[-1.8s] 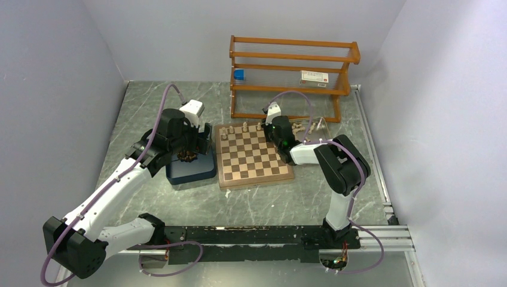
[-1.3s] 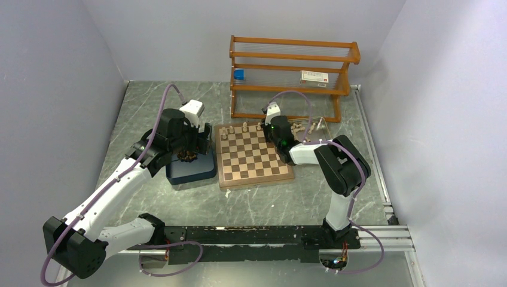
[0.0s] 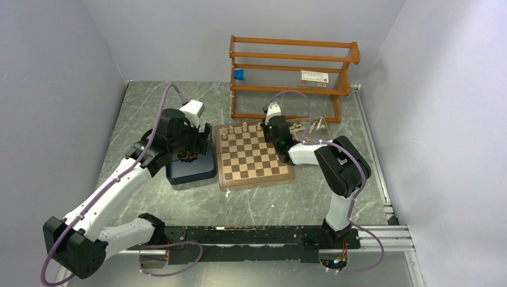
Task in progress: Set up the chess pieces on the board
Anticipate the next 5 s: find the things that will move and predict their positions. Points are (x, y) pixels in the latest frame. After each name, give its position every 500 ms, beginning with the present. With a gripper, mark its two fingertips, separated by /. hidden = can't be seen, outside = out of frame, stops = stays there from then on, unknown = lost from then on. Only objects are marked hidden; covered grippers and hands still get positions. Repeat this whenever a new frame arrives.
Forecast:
robot's right gripper: (266, 128)/(267, 128) (266, 128)/(267, 128) (266, 129)/(268, 128) (266, 129)/(268, 128) (266, 129)/(268, 128) (266, 129)/(268, 128) (265, 132)/(270, 130) (262, 130)/(274, 126) (280, 108)/(290, 107) (312, 116)/(317, 117) (301, 129)/(308, 130)

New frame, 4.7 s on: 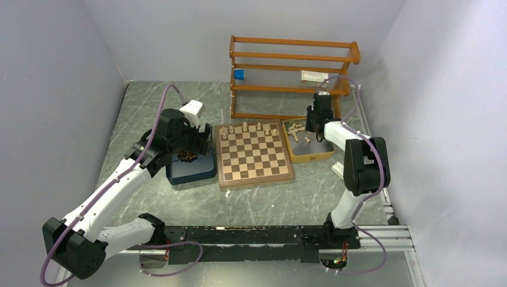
light wooden chess piece: (295, 137) (295, 137) (295, 137) (299, 139) (288, 124) (260, 131) (245, 136) (241, 137) (240, 139) (236, 137) (231, 133)
robot's left gripper: (192, 134)/(213, 142) (192, 134)/(213, 142) (192, 134)/(213, 142) (192, 134)/(213, 142) (202, 137)/(220, 143) (230, 140)/(240, 138) (239, 138)/(246, 132) (242, 136)/(245, 132) (242, 136)/(243, 135) (235, 137)/(235, 136) (231, 132)/(230, 130)
robot's right gripper: (308, 126)/(313, 126) (298, 133)/(305, 133) (294, 136)/(300, 136) (297, 137)/(299, 137) (293, 122)/(296, 122) (257, 133)/(259, 132) (244, 135)/(246, 133) (241, 137)/(243, 135) (241, 138)/(244, 134) (242, 134)/(248, 129) (235, 131)/(240, 129)

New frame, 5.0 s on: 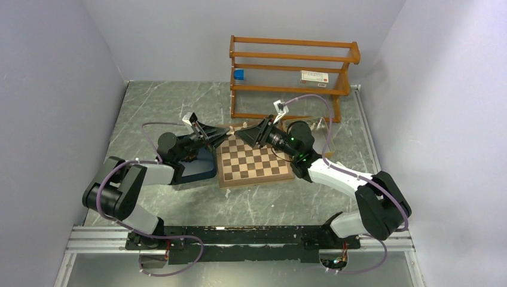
light wooden chess piece: (231, 132) (230, 130) (229, 128) (236, 111) (246, 109) hidden hidden hidden hidden hidden hidden
robot's left gripper: (231, 132)/(230, 130) (230, 132)/(229, 130) (231, 135)/(227, 129) (223, 140)/(222, 129) (193, 125)/(209, 123) (177, 132)/(198, 133) (171, 134)/(193, 134) stops
robot's right gripper: (235, 132)/(240, 130) (233, 134)/(235, 133) (233, 131)/(234, 131) (241, 107)/(243, 107) (249, 108)/(251, 108) (244, 116)/(245, 115) (238, 124)/(240, 123) (240, 126)/(242, 124) (240, 126)/(241, 124) stops

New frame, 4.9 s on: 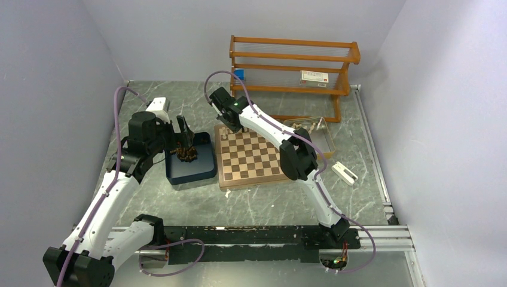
robot's right gripper: (238, 129)/(240, 127) (237, 129)/(240, 127) (237, 130)/(240, 126) (236, 129)/(239, 126) (236, 129)/(239, 125) (235, 128)/(240, 122) (232, 125)/(240, 117) stops

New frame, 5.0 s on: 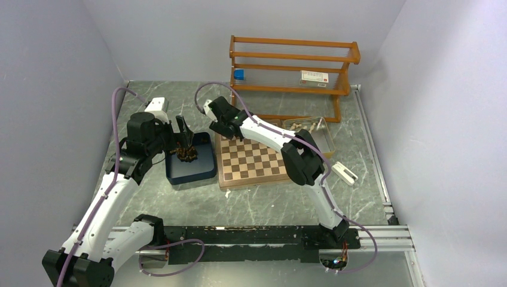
light wooden chess piece: (311, 128) (311, 128) hidden hidden hidden hidden hidden hidden (292, 109) (271, 116) (248, 128)
robot's left gripper: (170, 133)/(193, 133) (170, 133)/(193, 133) (170, 133)/(193, 133) (174, 135)/(196, 135) (182, 136)/(201, 137) (181, 139)/(200, 141) (181, 139)/(200, 141) (181, 139)/(200, 141) (187, 139)/(203, 140) (213, 122)/(222, 120) (230, 126)/(236, 124)
robot's right gripper: (230, 131)/(238, 118) (230, 132)/(238, 119) (230, 130)/(238, 117) (239, 118)/(258, 105) (287, 121)/(298, 121) (309, 126)/(313, 127) (311, 127)/(315, 129) (311, 130)/(313, 131) (311, 123)/(314, 124) (262, 125)/(264, 124) (242, 136)/(243, 134)

